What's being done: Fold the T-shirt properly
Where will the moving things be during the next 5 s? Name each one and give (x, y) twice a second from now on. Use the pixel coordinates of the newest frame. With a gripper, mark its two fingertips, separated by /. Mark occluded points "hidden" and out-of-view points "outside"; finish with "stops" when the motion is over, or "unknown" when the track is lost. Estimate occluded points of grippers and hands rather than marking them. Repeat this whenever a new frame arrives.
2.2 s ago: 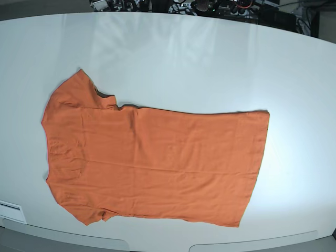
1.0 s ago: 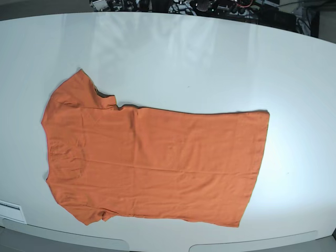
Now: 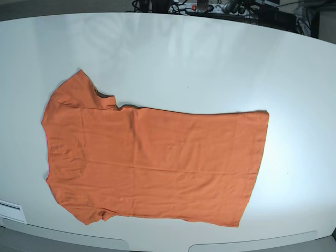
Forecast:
robot's left gripper: outside (236, 9)/(236, 8) (254, 68)/(254, 67) (271, 98)/(270, 82) (262, 116)/(263, 98) (249, 116)/(251, 99) (249, 106)/(250, 105) stops
robot's right gripper: outside outside (66, 51)/(65, 51) (65, 58)/(65, 58) (66, 57)/(65, 58) (66, 57)/(65, 58) (70, 69)/(69, 69) (66, 91)/(55, 98) (82, 71)/(72, 80) (93, 65)/(83, 74) (87, 76)/(83, 79)

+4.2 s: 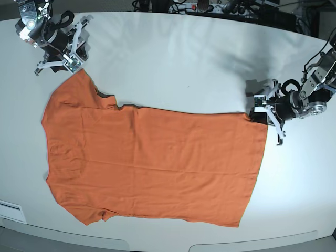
orange T-shirt: (147, 159) (147, 157) (146, 155) (146, 153) (144, 137) (142, 121) (141, 106) (142, 112) (143, 118) (143, 119) (142, 120)
robot's left gripper: (250, 106)/(250, 105) (250, 106)/(250, 105) (250, 106)/(250, 105) (253, 101)/(253, 100) (249, 70)/(249, 69) (252, 46)/(252, 45) (254, 65)/(254, 64) (247, 79)/(247, 78) (244, 89)/(244, 89) (245, 102)/(245, 101) (250, 124)/(248, 119)
robot's right gripper: (88, 61)/(78, 70) (93, 67)/(83, 77) (83, 81)/(82, 81) (74, 79)/(73, 80) (62, 59)/(61, 60) (59, 25)/(58, 26) (54, 38)/(53, 39) (57, 76)/(56, 77) (61, 93)/(60, 94) (61, 96)/(60, 97) (59, 101)/(40, 112)

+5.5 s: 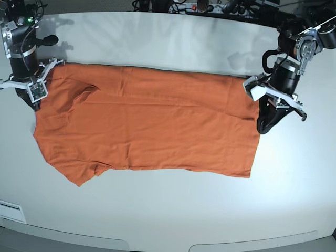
orange T-shirt: (142, 121) (142, 121) (140, 116) (138, 93) (136, 71) (134, 70) stops
robot's left gripper: (258, 134)/(258, 134) (233, 113)/(233, 113) (227, 86)/(227, 86) (233, 58)/(233, 58) (227, 50)/(227, 50) (238, 75)/(237, 75) (273, 141)/(273, 141) (278, 132)/(276, 132) (261, 127)/(248, 124) (252, 125)/(239, 121) (246, 127)/(234, 125)
robot's right gripper: (41, 110)/(40, 110) (60, 90)/(60, 90) (59, 70)/(58, 70) (60, 39)/(60, 40) (49, 29)/(48, 29) (34, 53)/(33, 53) (25, 65)/(24, 66) stops

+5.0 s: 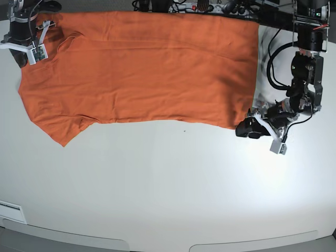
orange T-shirt: (134, 70) (134, 70) (134, 70) (134, 70) (134, 70) (134, 70) (134, 70) (134, 70) (136, 72) (140, 99) (139, 118)
robot's left gripper: (246, 127)/(234, 125) (233, 114)/(233, 114) (234, 120)/(234, 120) (234, 120)/(234, 119) (234, 120)/(234, 119) (234, 120)/(233, 119) (234, 120)/(234, 120) (234, 120)/(233, 120) (234, 123)/(234, 123) (243, 154)/(242, 153) (235, 176)/(234, 175)
robot's right gripper: (24, 66)/(23, 66) (23, 68)/(23, 69) (41, 130)/(26, 133) (49, 163)/(39, 162) (62, 150)/(56, 147) (74, 145)/(68, 142) (62, 142)/(55, 140) (70, 138)/(64, 136) (66, 142)/(65, 142) (57, 171)/(56, 171) (52, 189)/(50, 188)

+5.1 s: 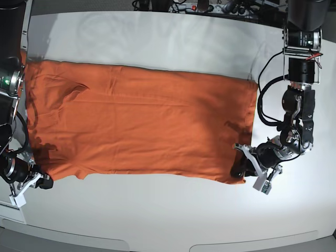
orange T-shirt: (138, 121) (136, 119) (136, 113) (136, 110) (136, 107) (136, 104) (135, 101) (134, 99) (132, 97) stops
robot's left gripper: (234, 176)/(234, 176) (224, 162)/(224, 161) (223, 155)/(222, 155) (221, 151)/(220, 150) (228, 145)/(228, 144) (236, 133)/(235, 132) (234, 122)/(233, 121) (243, 122)/(243, 121) (240, 111)/(239, 109) (242, 112)/(235, 97) (238, 109)/(230, 95)
robot's right gripper: (51, 190)/(50, 189) (52, 180)/(51, 179) (46, 159)/(44, 159) (50, 149)/(48, 150) (44, 146)/(43, 146) (43, 146)/(42, 146) (43, 138)/(42, 139) (44, 136)/(43, 137) (48, 127)/(44, 128) (44, 141)/(43, 142) (63, 115)/(62, 115)

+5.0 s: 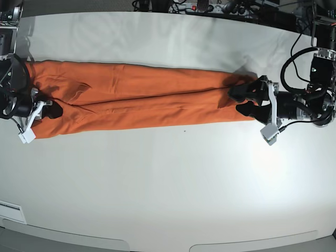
orange T-shirt: (132, 97) (126, 103) (115, 109) (107, 109) (107, 109) (107, 109) (115, 113) (122, 117) (124, 118) (117, 118) (106, 119)
robot's left gripper: (238, 109)/(230, 95) (275, 140)/(264, 130) (266, 112)/(255, 104) (254, 114)/(241, 111) (237, 116)/(224, 117) (198, 115)/(184, 115) (206, 125)/(204, 125) (206, 128)/(205, 128) (208, 131)/(207, 131) (192, 136)/(191, 135) (163, 141)/(162, 140)
robot's right gripper: (63, 115)/(62, 115) (59, 114)/(59, 114) (35, 122)/(34, 121) (4, 139)/outside outside outside outside (33, 126)/(33, 126) (45, 116)/(44, 116) (46, 113)/(46, 113) (48, 112)/(47, 112)

